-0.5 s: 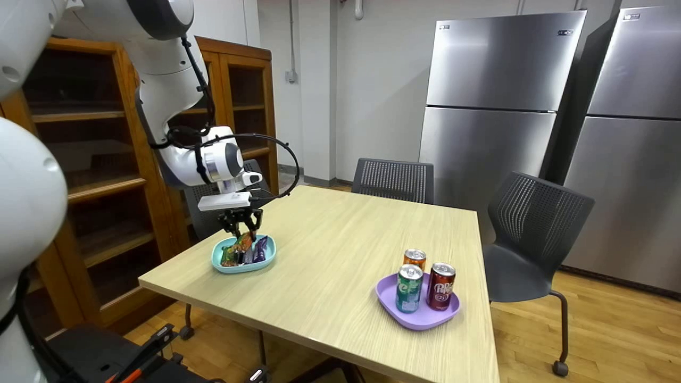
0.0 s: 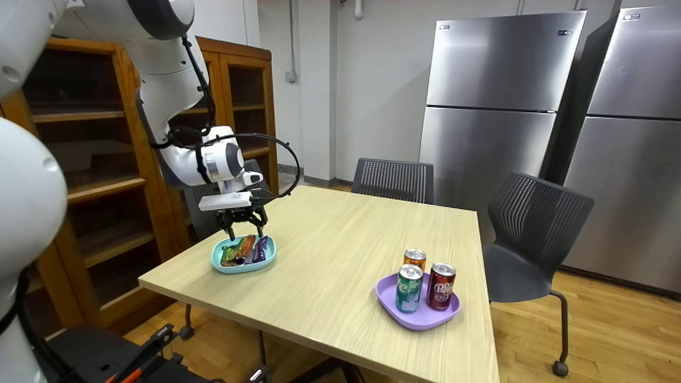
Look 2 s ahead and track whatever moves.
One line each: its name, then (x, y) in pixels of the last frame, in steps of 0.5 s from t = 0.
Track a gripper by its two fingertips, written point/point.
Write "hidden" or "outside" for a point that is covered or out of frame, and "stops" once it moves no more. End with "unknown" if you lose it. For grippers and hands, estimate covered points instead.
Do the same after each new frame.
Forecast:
gripper: (260, 236)/(235, 240) (272, 228)/(245, 232) (291, 218)/(265, 220) (309, 210)/(285, 210) (320, 208)/(296, 207)

